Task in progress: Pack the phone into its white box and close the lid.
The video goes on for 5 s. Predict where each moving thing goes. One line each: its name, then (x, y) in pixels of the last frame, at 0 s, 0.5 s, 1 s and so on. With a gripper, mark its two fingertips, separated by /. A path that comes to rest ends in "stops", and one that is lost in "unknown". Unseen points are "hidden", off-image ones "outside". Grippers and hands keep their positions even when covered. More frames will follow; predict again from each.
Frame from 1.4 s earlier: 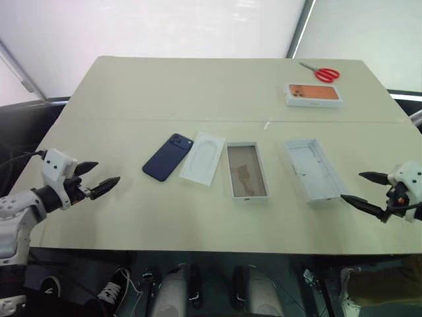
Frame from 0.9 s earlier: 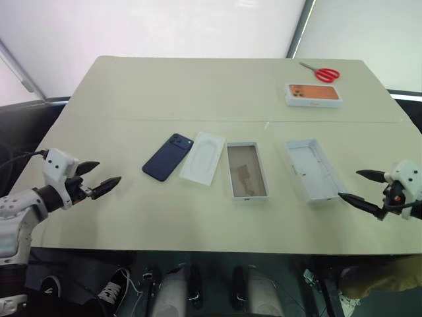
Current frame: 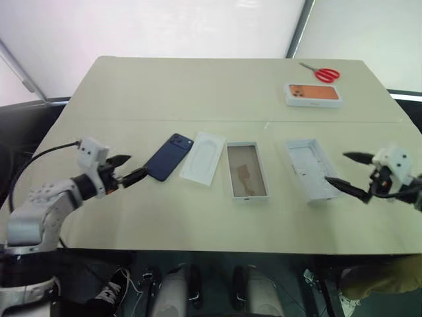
white insert tray: (202, 158) (204, 158) (205, 158) (206, 158) (210, 158) (216, 158) (210, 149) (205, 144) (207, 122) (216, 142) (230, 155)
white box base: (247, 171) (247, 171) (247, 171) (247, 171) (247, 171) (252, 172) (252, 172) (252, 172) (231, 172) (229, 166) (229, 166)
left gripper: (132, 156)/(150, 170) (159, 158)/(169, 168) (186, 159)/(187, 166) (208, 159)/(202, 164) (208, 166)/(204, 168) (205, 167)/(201, 169) (200, 160)/(196, 162) (195, 156)/(192, 158) (196, 136)/(194, 139) (205, 155)/(202, 157) (220, 166)/(216, 168)
right gripper: (342, 154)/(324, 178) (322, 150)/(306, 175) (303, 147)/(288, 172) (287, 143)/(273, 170) (287, 141)/(272, 168) (286, 141)/(271, 168) (265, 166)/(256, 195) (247, 192)/(246, 201) (229, 197)/(226, 201) (238, 174)/(235, 187) (274, 162)/(270, 175)

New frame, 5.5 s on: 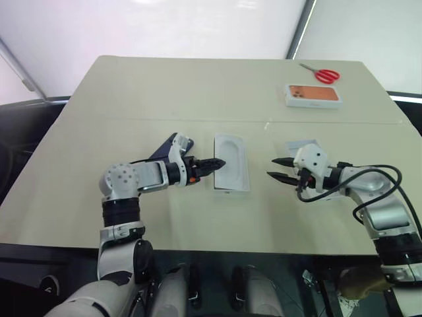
dark blue phone: (168, 157) (168, 157) (168, 157) (168, 157) (167, 157) (166, 158) (174, 162) (177, 163) (177, 162) stops
left gripper: (226, 162)/(220, 166) (222, 158)/(217, 162) (207, 154)/(203, 158) (192, 149)/(189, 153) (161, 149)/(162, 152) (161, 155)/(157, 159) (169, 163)/(162, 166) (174, 166)/(167, 169) (182, 167)/(174, 171) (182, 168)/(176, 172) (177, 170)/(172, 173)
right gripper: (271, 160)/(266, 172) (254, 137)/(248, 149) (239, 149)/(235, 156) (224, 162)/(223, 164) (199, 153)/(197, 155) (191, 159)/(189, 161) (191, 164)/(189, 167) (191, 166)/(190, 168) stops

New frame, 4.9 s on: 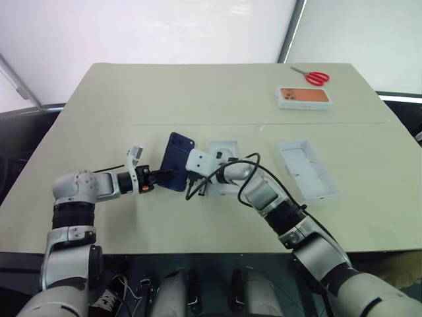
dark blue phone: (176, 162) (175, 150) (180, 149) (182, 149) (186, 147) (191, 143) (195, 144) (202, 156) (210, 164) (211, 166) (212, 168)
white insert tray: (225, 166) (226, 166) (228, 166) (229, 166) (225, 165) (213, 167) (209, 169) (211, 168) (211, 168) (211, 168) hidden
white box base: (225, 168) (226, 168) (228, 167) (229, 167) (225, 167) (213, 169) stops
left gripper: (176, 172)/(171, 176) (179, 160)/(175, 164) (184, 159)/(180, 163) (187, 159)/(183, 163) (190, 158)/(186, 162) (196, 154)/(192, 158) (200, 156)/(196, 160) (207, 166)/(202, 170) (214, 168)/(208, 173) (211, 165)/(205, 171) (201, 160)/(197, 164)
right gripper: (189, 166)/(187, 169) (193, 153)/(188, 172) (213, 171)/(211, 188) (226, 181)/(224, 195) (220, 182)/(219, 193) (208, 184)/(206, 197) (212, 177)/(209, 199) (234, 152)/(227, 178) (242, 139)/(233, 165) (242, 139)/(232, 165) (239, 138)/(229, 163)

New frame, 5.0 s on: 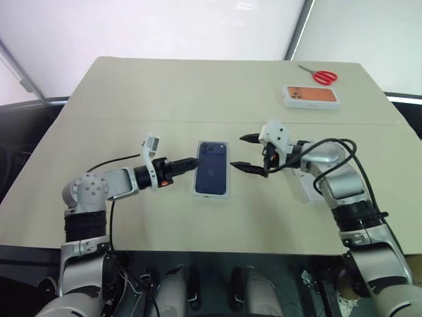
dark blue phone: (212, 168) (212, 168) (219, 167) (242, 168) (252, 168) (249, 167) stops
white box base: (211, 170) (211, 170) (219, 169) (243, 169) (253, 169) (249, 169) stops
left gripper: (201, 160)/(197, 164) (191, 168)/(189, 170) (202, 168)/(200, 171) (225, 168)/(224, 170) (235, 168)/(233, 170) (214, 146)/(214, 148) (197, 137)/(206, 144) (190, 134)/(203, 151) (191, 137)/(204, 161) (193, 140)/(205, 166) (192, 140)/(205, 165)
right gripper: (239, 138)/(229, 163) (237, 164)/(235, 166) (237, 168)/(237, 171) (261, 169)/(260, 172) (271, 170)/(270, 172) (277, 156)/(276, 158) (279, 141)/(272, 150) (293, 146)/(281, 162) (304, 162)/(285, 173) (302, 169)/(287, 174) (296, 170)/(290, 171)

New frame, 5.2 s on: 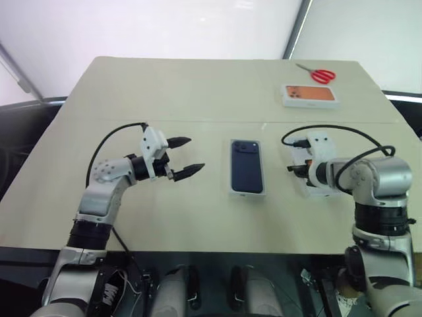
white box lid: (315, 167) (264, 115) (222, 131) (220, 154) (214, 151) (223, 156) (231, 159) (237, 162) (241, 165) (246, 165) (245, 164)
left gripper: (192, 139)/(205, 164) (188, 136)/(204, 157) (181, 131)/(200, 148) (191, 142)/(193, 143) (193, 143)/(194, 144) (212, 151)/(214, 152) (217, 151)/(219, 152) (214, 152)/(216, 153) (215, 157)/(217, 158) (223, 157)/(225, 158) (234, 153)/(236, 155)
right gripper: (294, 169)/(290, 169) (254, 117)/(250, 116) (217, 129)/(214, 126) (213, 151)/(209, 149) (212, 148)/(209, 145) (219, 147)/(215, 143) (236, 148)/(232, 145) (252, 151)/(250, 151) (261, 152)/(259, 154) stops

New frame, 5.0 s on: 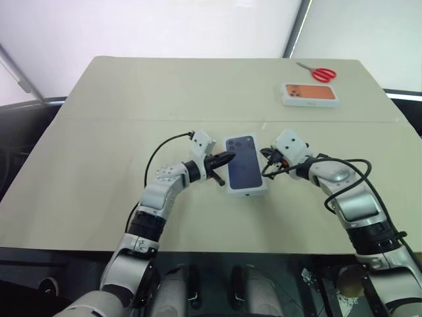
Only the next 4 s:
white box lid: (245, 164) (246, 165) (249, 164) stops
left gripper: (234, 153)/(236, 155) (222, 164)/(224, 165) (228, 167)/(229, 168) (228, 163)/(230, 164) (230, 159)/(232, 161) (243, 123)/(245, 124) (244, 163)/(246, 166) (215, 170)/(222, 179) (154, 149)/(170, 166)
right gripper: (262, 149)/(260, 151) (263, 151)/(261, 153) (267, 155)/(265, 157) (268, 157)/(266, 159) (269, 158)/(267, 160) (264, 132)/(262, 134) (255, 163)/(252, 167) (265, 168)/(258, 179) (295, 147)/(281, 171)

